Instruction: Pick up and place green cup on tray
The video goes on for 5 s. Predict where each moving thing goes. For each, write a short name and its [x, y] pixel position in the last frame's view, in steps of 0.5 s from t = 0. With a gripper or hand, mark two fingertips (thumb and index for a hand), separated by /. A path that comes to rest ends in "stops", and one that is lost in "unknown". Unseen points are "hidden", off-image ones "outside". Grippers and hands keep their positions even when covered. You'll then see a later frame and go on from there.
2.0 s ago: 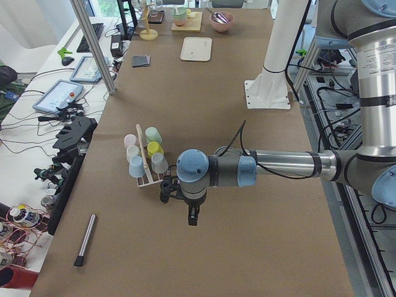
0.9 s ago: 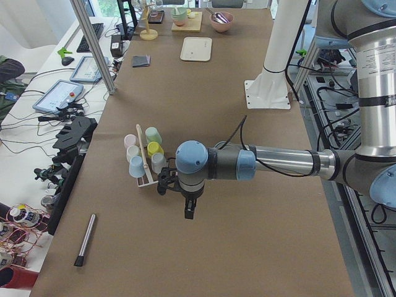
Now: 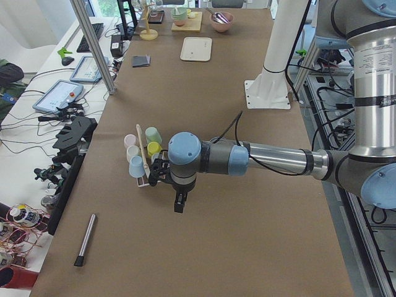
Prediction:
cream rectangular tray: [196, 49] [196, 49] [196, 49] [196, 49] [196, 49] [196, 49] [196, 49] [194, 50] [189, 53] [186, 59] [188, 76]
person's hand: outside outside outside outside outside outside outside outside outside [10, 74]/[12, 80] [25, 88]/[30, 88]
robot's left gripper: [181, 206]/[186, 184] [173, 196]/[182, 176] [158, 186]/[171, 168] [138, 167]/[155, 154] [131, 151]/[149, 144] [125, 140]/[143, 138] [125, 130]/[143, 133] [132, 121]/[148, 129] [134, 114]/[149, 126] [141, 110]/[155, 124] [147, 108]/[158, 123]
robot's right gripper: [197, 4]/outside [195, 9]/[195, 4] [194, 23]/[195, 18] [194, 35]/[196, 29] [195, 38]/[196, 33] [195, 40]/[195, 35] [195, 39]/[196, 38] [197, 40]/[197, 39] [191, 41]/[191, 41] [182, 46]/[183, 45] [184, 61]/[184, 61]

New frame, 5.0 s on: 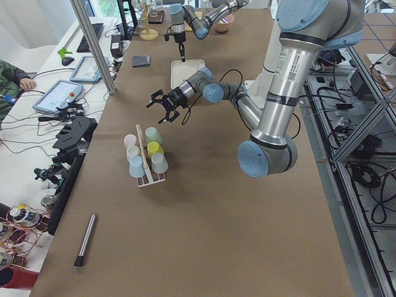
cream rectangular tray: [188, 75] [192, 88] [193, 92] [193, 93] stops
robot's left gripper: [147, 108]/[158, 123] [154, 119]/[163, 132] [156, 126]/[163, 138] [155, 129]/[162, 140] [153, 132]/[160, 143] [151, 135]/[157, 146] [149, 134]/[155, 146] [149, 135]/[154, 146] [148, 134]/[154, 145] stops
robot's right gripper: [184, 60]/[184, 60] [188, 74]/[188, 74] [190, 77]/[190, 77] [191, 78]/[191, 78] [191, 78]/[192, 77] [189, 73]/[190, 70] [185, 55]/[186, 53] [184, 39]/[185, 36] [190, 21]/[190, 17] [197, 9]/[196, 4] [200, 5]/outside

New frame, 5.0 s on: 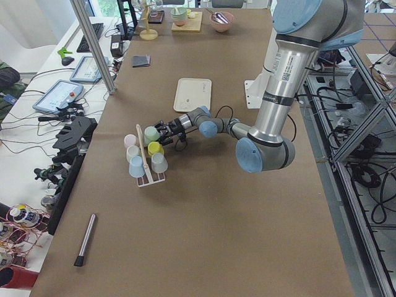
pale green cup: [152, 134] [151, 132] [150, 130] [149, 128] [148, 120] [147, 112] [146, 104] [147, 98] [150, 88] [156, 77] [161, 75]
robot's left gripper: [148, 135]/[151, 144] [147, 131]/[150, 140] [147, 132]/[150, 141] [146, 128]/[148, 137] [147, 125]/[149, 133] [144, 115]/[146, 124] [142, 106]/[144, 116] [144, 93]/[146, 105] [150, 83]/[152, 96] [156, 67]/[158, 79] [158, 65]/[164, 75]

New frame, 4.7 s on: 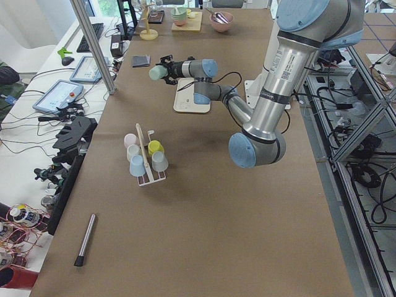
pale green cup: [158, 73] [163, 76] [169, 78] [178, 79] [187, 80] [190, 83] [192, 87] [194, 88] stops
robot's left gripper: [157, 65]/[160, 77] [159, 67]/[166, 75] [167, 73]/[176, 74] [177, 75]/[186, 72] [183, 77]/[192, 74] [186, 80]/[195, 78] [186, 83]/[195, 81] [188, 84]/[196, 82] [188, 85]/[197, 83] [187, 85]/[198, 83] [186, 88]/[199, 86]

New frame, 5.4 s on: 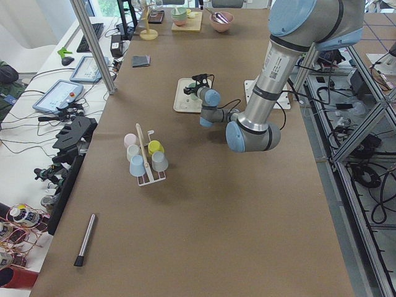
robot's left gripper: [187, 88]/[199, 86] [187, 82]/[200, 80] [175, 82]/[188, 79] [157, 92]/[169, 92] [139, 96]/[150, 98] [130, 109]/[143, 104] [140, 142]/[149, 127] [170, 182]/[173, 163] [200, 213]/[199, 191] [203, 224]/[204, 200] [202, 224]/[203, 200]

